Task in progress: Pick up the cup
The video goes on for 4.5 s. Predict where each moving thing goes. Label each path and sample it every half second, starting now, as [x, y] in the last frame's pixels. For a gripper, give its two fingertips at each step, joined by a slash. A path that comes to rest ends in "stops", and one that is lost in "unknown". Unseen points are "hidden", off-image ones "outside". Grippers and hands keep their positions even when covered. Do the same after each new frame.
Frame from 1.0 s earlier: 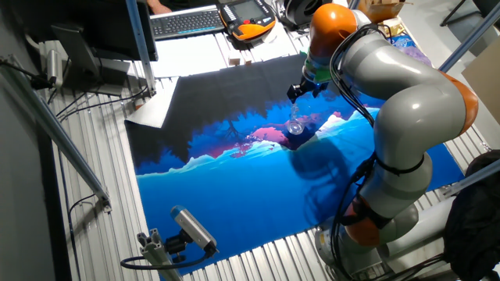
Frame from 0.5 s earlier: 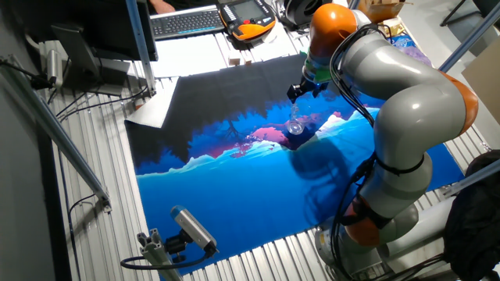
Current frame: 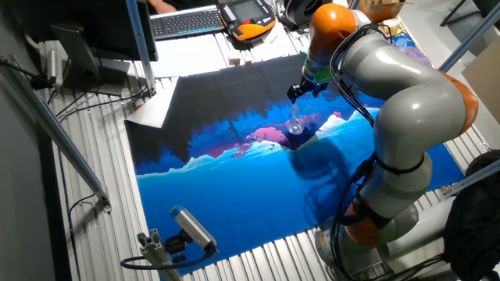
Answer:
gripper: [293, 101]/[313, 96] [295, 102]/[310, 97] [299, 101]/[306, 99] [303, 100]/[303, 100] [302, 100]/[302, 100] [300, 101]/[300, 101] [289, 107]/[297, 106] [287, 110]/[298, 109] [287, 112]/[293, 111] [292, 109]/[293, 109]

